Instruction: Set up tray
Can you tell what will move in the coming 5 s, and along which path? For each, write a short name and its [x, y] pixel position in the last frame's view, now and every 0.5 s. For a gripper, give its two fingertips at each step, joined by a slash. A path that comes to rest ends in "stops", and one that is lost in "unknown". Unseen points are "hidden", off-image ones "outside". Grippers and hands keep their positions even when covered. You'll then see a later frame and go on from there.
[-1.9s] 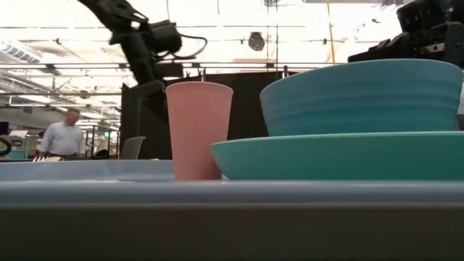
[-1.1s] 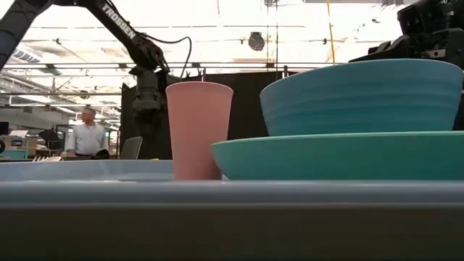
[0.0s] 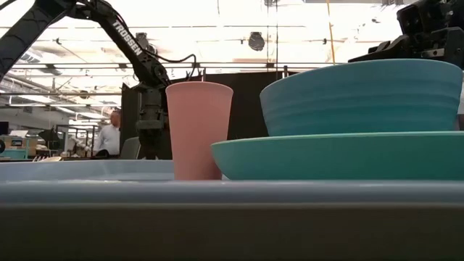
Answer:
yellow cloth napkin: [154, 162] [151, 144] [161, 96] [158, 61] [135, 48] [100, 33] [69, 69] [87, 62] [62, 76] [72, 138] [87, 159]
robot's left gripper: [154, 173]/[154, 173] [165, 120]/[165, 120] [163, 56]/[163, 56] [155, 11]/[155, 10] outside outside outside outside outside [82, 98]/[82, 97] [107, 138]/[107, 138]

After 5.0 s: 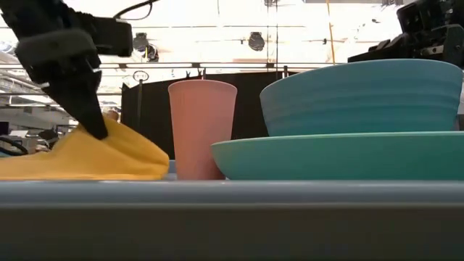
yellow cloth napkin: [87, 159] [92, 165] [94, 168] [94, 169] [94, 169] [94, 170] [94, 170] [95, 170] [112, 170] stops
orange-handled spoon: hidden [45, 161] [45, 161] [45, 161] [45, 161] [45, 161] [45, 161] [42, 161] [38, 158] [62, 78] [119, 40]
pink cup: [202, 130] [202, 130] [202, 130] [202, 130] [202, 130] [202, 130] [202, 130] [203, 130] [231, 132] stops
blue bowl: [362, 107] [362, 107] [362, 107] [362, 107] [362, 107] [362, 107] [362, 107] [363, 107] [396, 106] stops
green plate: [359, 157] [359, 157] [359, 157] [359, 157] [359, 157] [359, 157] [359, 157] [360, 157] [388, 157] stops
light blue tray: [232, 187] [232, 187] [232, 187] [232, 187] [232, 187] [232, 187] [232, 187] [233, 187] [254, 188] stops
robot's left gripper: [107, 138]/[107, 138] [125, 146]/[125, 147] [128, 148]/[124, 149] [103, 114]/[95, 114] [10, 128]/[19, 122] outside outside outside [26, 169]/[27, 169] [101, 88]/[102, 87] [149, 31]/[151, 30]

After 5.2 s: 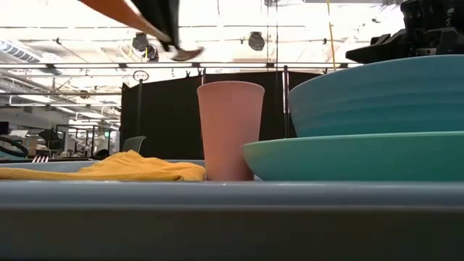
orange-handled spoon: [141, 25] [131, 92] [131, 135] [140, 156] [142, 163] [138, 179] stops
robot's left gripper: [169, 50]/[171, 50] [149, 108]/[151, 108] [157, 129]/[158, 129] [167, 150]/[169, 150] [166, 152]/[168, 152] [157, 180]/[164, 181] [152, 161]/[176, 162] [68, 51]/[86, 48] outside outside outside

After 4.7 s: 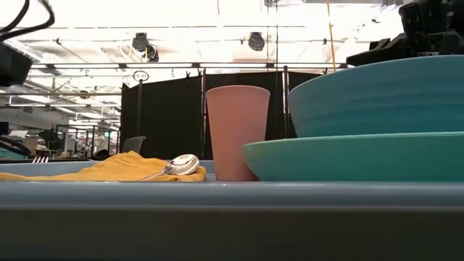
orange-handled fork: [35, 161] [35, 161] [35, 161] [35, 161] [35, 161] [35, 161] [35, 161] [35, 161] [35, 161] [30, 161] [24, 161]
robot's left gripper: outside [25, 71]/[28, 67] [89, 49]/[87, 40] outside [187, 29]/outside [12, 98]/[42, 73] outside outside outside outside outside

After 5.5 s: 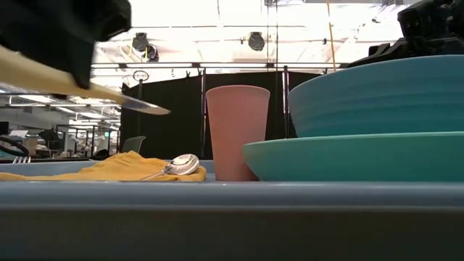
cream-handled knife: [65, 84] [75, 126] [70, 149] [68, 164] [70, 171] [70, 173] stops
robot's left gripper: [64, 96]/[77, 90] [104, 129]/[120, 124] [91, 155]/[107, 151] [75, 167]/[92, 163] [71, 179]/[87, 176] [74, 178]/[106, 173] [70, 113]/[101, 99] [38, 39]/[43, 34] outside [19, 154]/[45, 152] outside/[44, 153]

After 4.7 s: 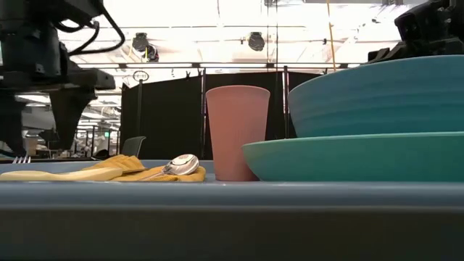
cream-handled knife: [70, 175] [70, 175] [70, 175] [70, 175] [70, 175] [70, 175] [70, 175] [70, 175] [68, 175] [64, 175] [58, 173]
orange-handled fork: [18, 162] [18, 162] [18, 162] [35, 162] [60, 150] [115, 113] [169, 96] [171, 123] [136, 146] [118, 162] [102, 166]
pink cup: [237, 133] [237, 133] [237, 133] [237, 133] [237, 133] [237, 133] [242, 133] [249, 133] stops
robot's left gripper: [17, 155]/[63, 152] outside/[46, 158] outside/[26, 184] [9, 184]/[19, 185] [53, 169]/[55, 169] [120, 115]/[121, 115] [204, 102]/[205, 101] [197, 93]/[198, 92] [169, 156]/[171, 155] [150, 159]/[152, 158] [130, 166]/[132, 166]

